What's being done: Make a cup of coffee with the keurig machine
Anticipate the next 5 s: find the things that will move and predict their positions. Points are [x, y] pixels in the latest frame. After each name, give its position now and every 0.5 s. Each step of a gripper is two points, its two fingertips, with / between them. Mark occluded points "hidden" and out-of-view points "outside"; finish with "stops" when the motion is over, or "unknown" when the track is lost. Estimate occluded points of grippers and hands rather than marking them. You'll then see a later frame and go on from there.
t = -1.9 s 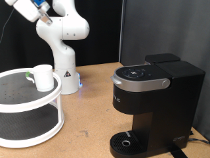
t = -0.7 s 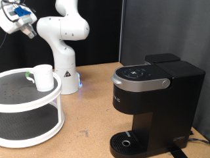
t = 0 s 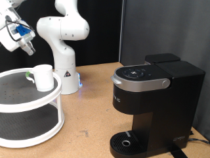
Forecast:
white mug with green-taped handle: [43, 78] [43, 78] [43, 78] [43, 78] [43, 78] [43, 78] [43, 78] [43, 78] [43, 78] [41, 77] [44, 69]
white robot gripper: [31, 54]/[34, 51] [25, 61]/[33, 57] [24, 70]/[33, 64] [24, 78]/[33, 69] [26, 77]/[34, 69] [24, 75]/[34, 68] [24, 75]/[34, 69] [25, 76]/[34, 69] [28, 74]/[31, 72] [28, 72]/[30, 70] [31, 66]/[33, 64]

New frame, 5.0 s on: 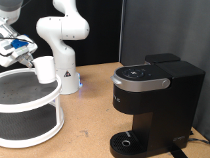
white mug with green-taped handle: [44, 69] [50, 63] [61, 63] [73, 70] [82, 76] [87, 84] [92, 97] [94, 106] [101, 113] [107, 119] [114, 122]
white robot gripper: [31, 66]/[33, 64] [36, 59]/[38, 57] [48, 61]/[50, 59] [59, 67]/[61, 65] [68, 72]/[70, 70] [73, 80]/[75, 77] [79, 93]/[81, 90] [81, 102]/[83, 99] [88, 108]/[90, 105] [94, 115]/[97, 111] [101, 117]/[103, 114]

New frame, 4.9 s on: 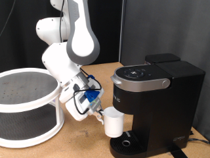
white mug with green-taped handle: [113, 122] [117, 124] [121, 126] [123, 129] [124, 131] stops
white robot gripper: [100, 117]/[102, 114] [105, 119]/[107, 116] [108, 121]/[111, 118] [110, 124]/[112, 121] [110, 128]/[113, 121] [105, 131]/[112, 117] [96, 122]/[104, 107] [97, 109]/[105, 95] [98, 97]/[106, 84] [100, 78]/[108, 66] [99, 57]/[107, 46]

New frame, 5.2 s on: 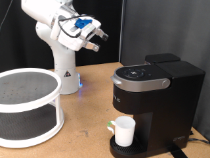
white robot gripper: [98, 49]/[107, 39] [109, 43]/[115, 36] [125, 37]/[126, 33] [129, 36]/[128, 33] [141, 30]/[129, 33] [148, 36]/[133, 35] [147, 50]/[132, 45] [144, 60]/[133, 56] [140, 66]/[133, 64] [137, 73]/[134, 71] [136, 73]/[133, 72]

